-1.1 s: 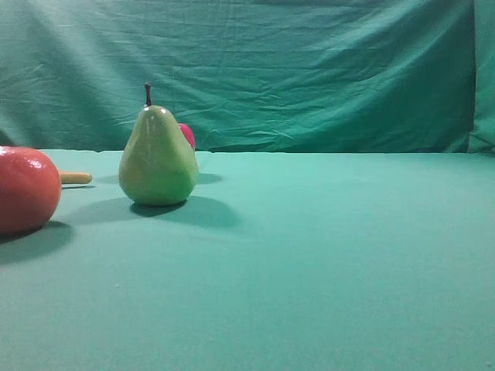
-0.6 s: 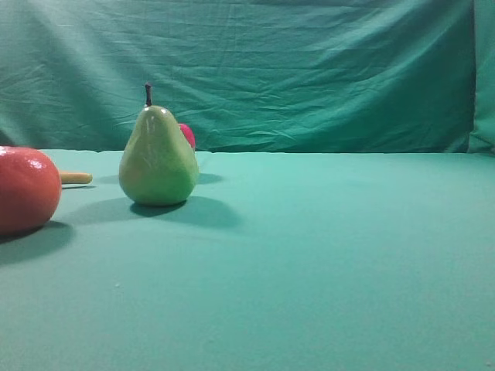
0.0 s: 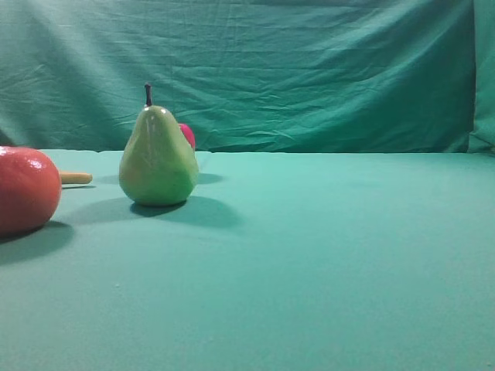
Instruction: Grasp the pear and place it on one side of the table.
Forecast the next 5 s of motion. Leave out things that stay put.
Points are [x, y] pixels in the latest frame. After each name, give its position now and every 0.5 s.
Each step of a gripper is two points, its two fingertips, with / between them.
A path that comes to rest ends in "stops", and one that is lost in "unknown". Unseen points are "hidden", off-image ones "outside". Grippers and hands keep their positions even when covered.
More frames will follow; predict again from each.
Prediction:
green pear: [159, 158] [159, 158] [159, 158] [159, 158] [159, 158] [160, 138] [163, 95] [170, 54] [293, 93] [416, 133] [480, 156]
black robot gripper: outside outside outside outside outside [103, 62]/[184, 64] [121, 61]/[193, 62] [144, 63]/[207, 63] [268, 104]/[321, 103] [393, 145]/[436, 144] [445, 129]/[492, 131]

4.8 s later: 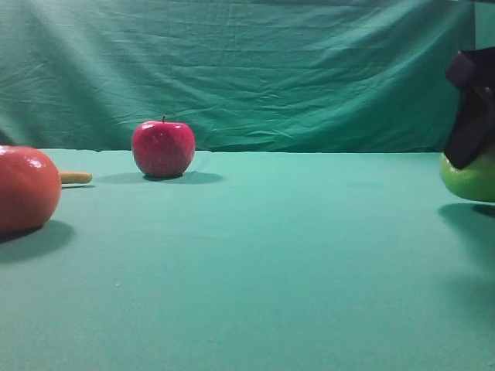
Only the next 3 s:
green pear: [480, 153] [480, 160] [480, 164] stops
black robot gripper: [457, 167]/[493, 165] [433, 88]/[488, 94] [418, 41]/[483, 51] outside outside outside outside

